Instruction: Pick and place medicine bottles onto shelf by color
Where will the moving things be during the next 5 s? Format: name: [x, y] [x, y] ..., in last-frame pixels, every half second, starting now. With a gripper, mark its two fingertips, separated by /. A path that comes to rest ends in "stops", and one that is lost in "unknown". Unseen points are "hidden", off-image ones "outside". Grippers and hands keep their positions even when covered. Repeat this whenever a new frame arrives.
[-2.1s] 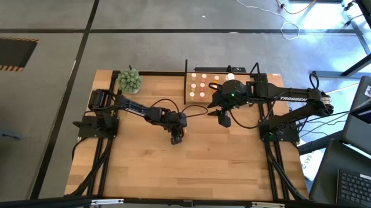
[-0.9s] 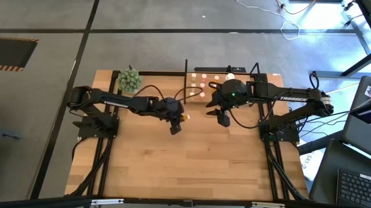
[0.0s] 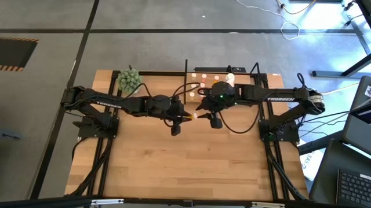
robot's left gripper: [192, 117]/[192, 119] [192, 116]/[193, 118] [192, 116]/[192, 118] [192, 116]/[192, 118] [192, 114]/[193, 119] [192, 112]/[192, 118] [186, 106]/[187, 112] [184, 102]/[185, 108] [184, 102]/[185, 108] [184, 102]/[185, 108] [184, 99]/[185, 105]
robot's right gripper: [198, 117]/[196, 110] [196, 120]/[195, 113] [194, 120]/[192, 113] [194, 119]/[193, 114] [194, 119]/[193, 114] [196, 120]/[195, 115] [210, 108]/[211, 104] [216, 100]/[219, 98] [214, 101]/[216, 98] stops

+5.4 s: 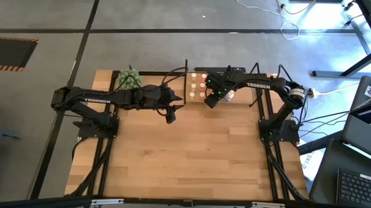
robot's left gripper: [183, 99]/[184, 105] [182, 100]/[184, 106] [167, 94]/[168, 97] [146, 95]/[147, 95] [132, 94]/[132, 94] [129, 96]/[129, 96] [140, 103]/[140, 103] [147, 109]/[147, 109] stops
robot's right gripper: [211, 100]/[216, 95] [213, 99]/[218, 94] [219, 99]/[219, 99] [239, 95]/[239, 95] [258, 101]/[258, 101] [259, 102]/[259, 102] [247, 104]/[247, 104] [238, 112]/[238, 112] [235, 115]/[235, 114] stops

